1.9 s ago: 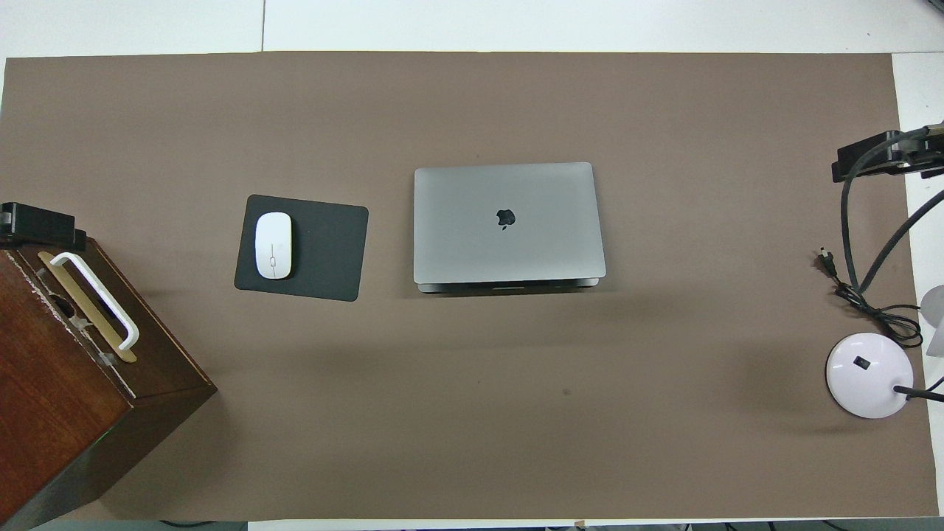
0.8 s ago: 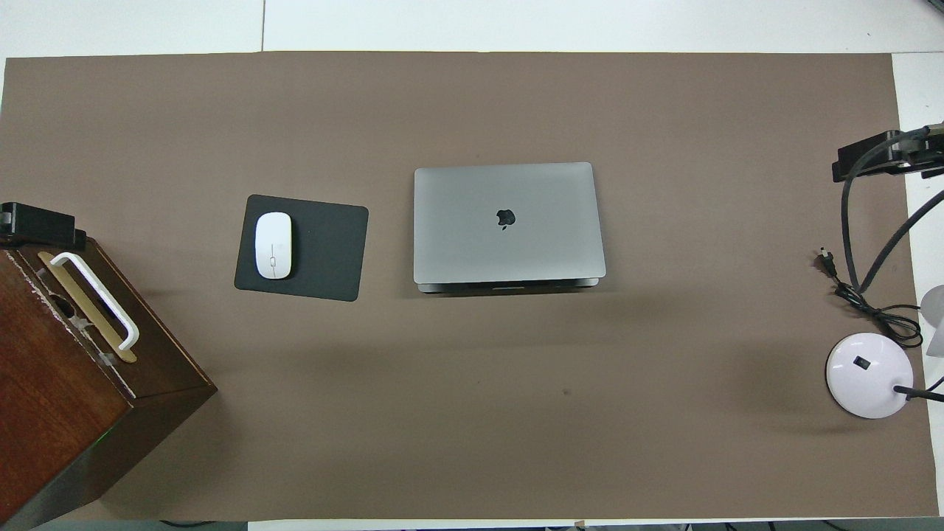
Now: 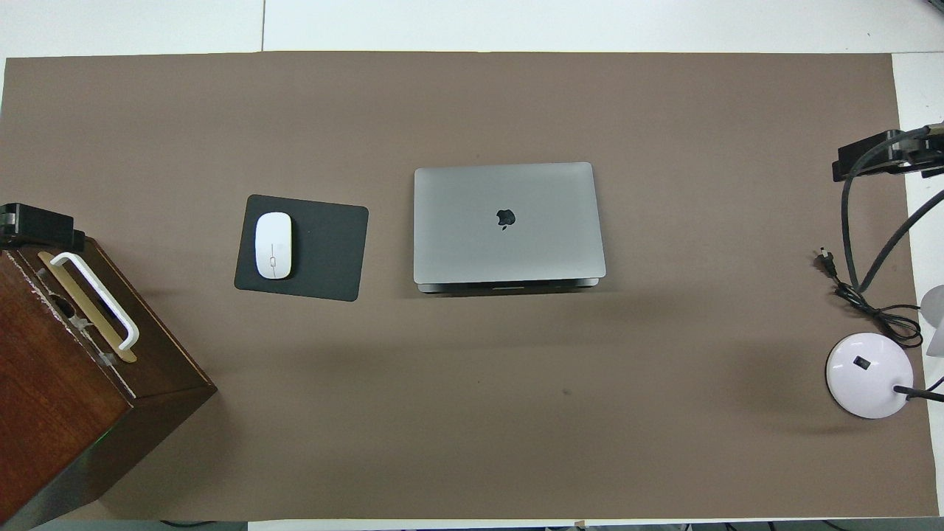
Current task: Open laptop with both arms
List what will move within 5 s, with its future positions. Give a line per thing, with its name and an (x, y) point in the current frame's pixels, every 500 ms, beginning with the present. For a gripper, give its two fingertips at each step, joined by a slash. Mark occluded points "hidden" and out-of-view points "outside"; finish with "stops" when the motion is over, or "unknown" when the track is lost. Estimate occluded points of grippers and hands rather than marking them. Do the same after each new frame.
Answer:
robot's left gripper: (72, 241)/outside (44, 245)/(43, 245) (50, 235)/(49, 235) (125, 232)/(124, 232) (187, 245)/(186, 245) (252, 258)/(252, 258) (304, 274)/(303, 274) (350, 288)/(349, 288) (386, 298)/(386, 298) (406, 304)/(405, 304) (409, 304)/(409, 303)
robot's right gripper: (923, 167)/(840, 171) (909, 165)/(826, 163) (778, 159)/(704, 129) (622, 98)/(576, 37) (553, 46)/outside (546, 99)/(530, 43) (541, 174)/(527, 119) (546, 229)/(534, 179) (530, 248)/(520, 204) (505, 268)/(495, 226) (493, 284)/(485, 241)

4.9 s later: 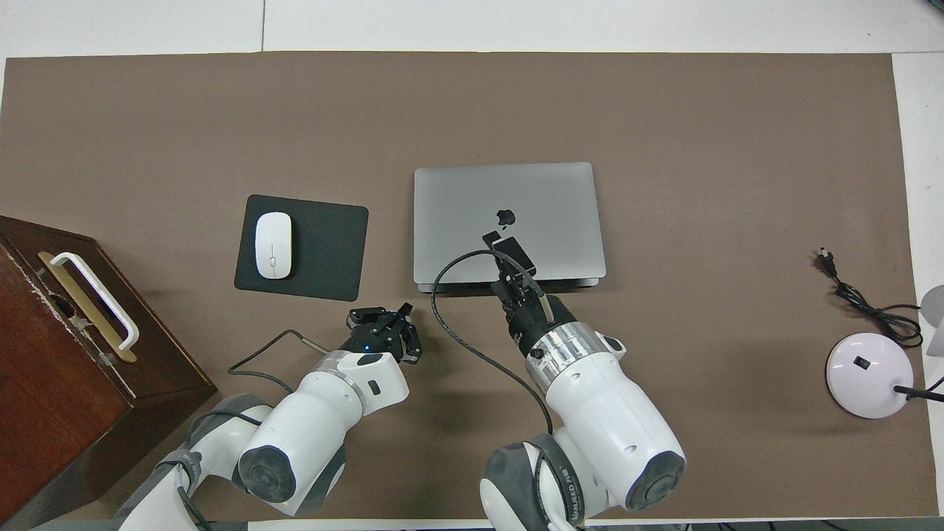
robot's left gripper: (408, 306)/(408, 306) (413, 297)/(412, 297) (418, 288)/(418, 287) (422, 281)/(422, 281) (422, 280)/(421, 280) (425, 274)/(425, 274) stops
robot's right gripper: (497, 279)/(489, 236) (496, 286)/(488, 243) (498, 288)/(489, 246) (501, 289)/(492, 248) (503, 289)/(494, 248) (508, 275)/(498, 233) (514, 267)/(503, 226) (513, 266)/(502, 225) (511, 261)/(498, 218) (520, 241)/(504, 194) (542, 196)/(522, 142)

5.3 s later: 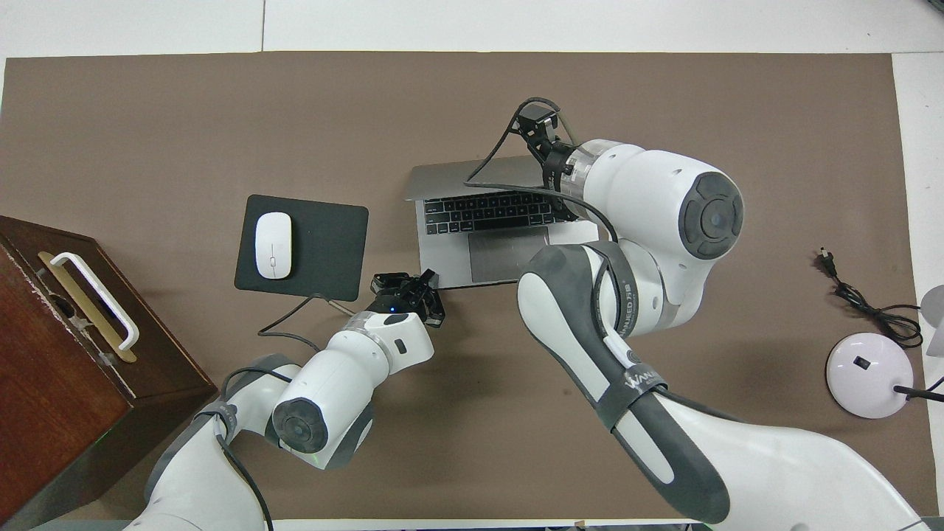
robot's left gripper: (430, 272)/(430, 272) (430, 272)/(430, 272) (430, 272)/(430, 272) (430, 272)/(430, 272) (430, 272)/(430, 272) (430, 272)/(430, 272) (430, 272)/(430, 272) (436, 269)/(436, 269) (434, 266)/(434, 266) (404, 269)/(404, 269) (347, 241)/(347, 241)
robot's right gripper: (537, 182)/(516, 127) (534, 158)/(512, 102) (539, 140)/(517, 84) (541, 139)/(518, 83) (546, 145)/(520, 88) (578, 148)/(548, 87) (656, 142)/(613, 87) (730, 120)/(671, 82) (833, 95)/(758, 82) (929, 90)/(849, 90) (915, 98)/(834, 97)

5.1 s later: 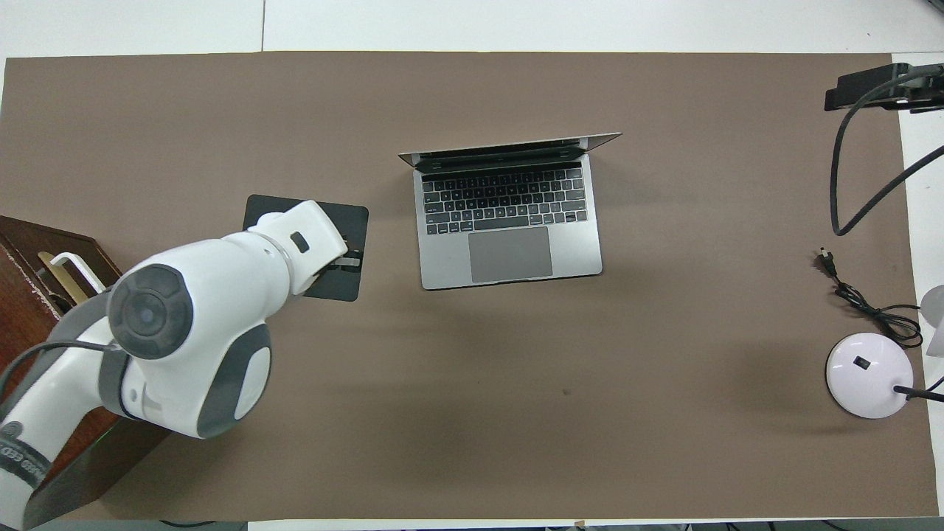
robot's left gripper: (319, 233)/(318, 233) (182, 237)/(181, 237) (93, 248)/(88, 248) (56, 246)/outside (52, 257)/outside (66, 270)/outside stops
robot's right gripper: (906, 110)/(827, 108) (918, 156)/(842, 149) (920, 158)/(844, 150) (925, 174)/(848, 167) (938, 192)/(858, 184) outside/(872, 178) outside/(867, 179) outside/(869, 178) outside/(868, 183) outside/(873, 185) outside/(876, 185)

